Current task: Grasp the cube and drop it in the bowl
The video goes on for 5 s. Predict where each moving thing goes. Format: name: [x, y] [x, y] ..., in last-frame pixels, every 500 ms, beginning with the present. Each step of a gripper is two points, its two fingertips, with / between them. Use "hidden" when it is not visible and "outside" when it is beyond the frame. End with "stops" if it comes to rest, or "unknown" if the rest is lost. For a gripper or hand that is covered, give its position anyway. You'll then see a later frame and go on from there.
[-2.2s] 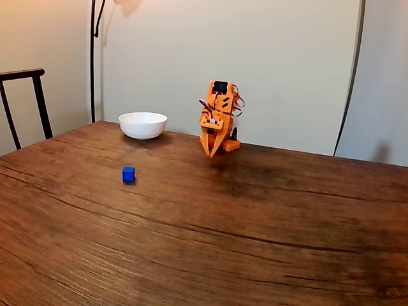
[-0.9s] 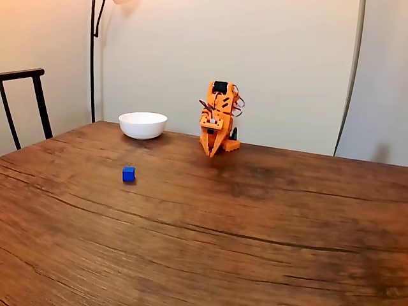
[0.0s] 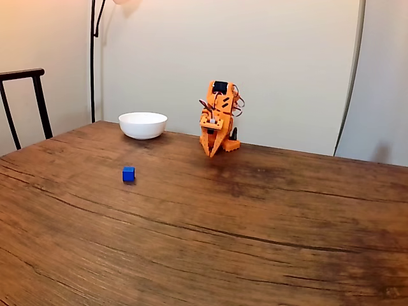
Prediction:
gripper: [209, 152]/[209, 152] [209, 152]/[209, 152] [209, 152]/[209, 152] [209, 151]/[209, 151] [196, 107]/[196, 107] [182, 67]/[182, 67] [144, 59]/[144, 59] [127, 69]/[127, 69] [115, 91]/[115, 91] [112, 120]/[114, 121] [119, 148]/[127, 149]

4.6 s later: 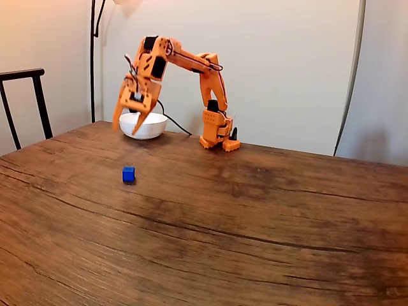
blue cube: [129, 174] [129, 174] [129, 174] [129, 174] [130, 174] [133, 174] [135, 174] [132, 163] [117, 133] [116, 106] [131, 87]
gripper: [114, 127]/[119, 130] [120, 155]/[127, 154] [123, 169]/[131, 165] [124, 184]/[131, 178] [123, 184]/[130, 178] [123, 184]/[125, 181] [123, 184]/[126, 182] [123, 173]/[126, 172] [100, 133]/[104, 134] [95, 100]/[100, 102] [118, 82]/[123, 85]

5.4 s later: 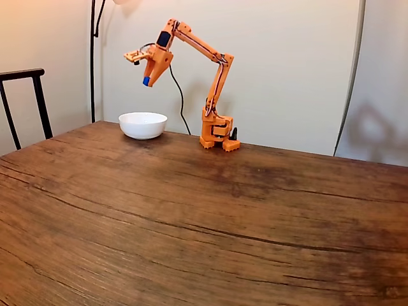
blue cube: [147, 81] [146, 99] hidden hidden hidden hidden hidden hidden hidden hidden hidden
gripper: [133, 78]/[138, 80] [131, 94]/[136, 96] [130, 108]/[139, 111] [129, 108]/[144, 114] [124, 92]/[128, 94] [142, 70]/[142, 70] [186, 51]/[186, 51] [210, 68]/[210, 68] [212, 86]/[212, 86] [209, 121]/[209, 121] [208, 137]/[208, 137]

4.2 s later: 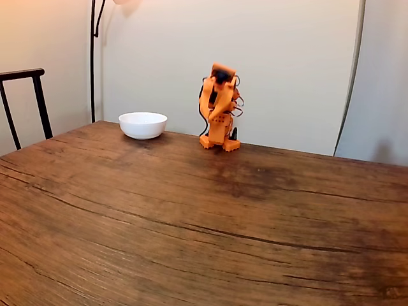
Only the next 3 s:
gripper: [210, 98]/[210, 98] [208, 123]/[208, 123] [204, 144]/[204, 144] [206, 151]/[206, 151] stops

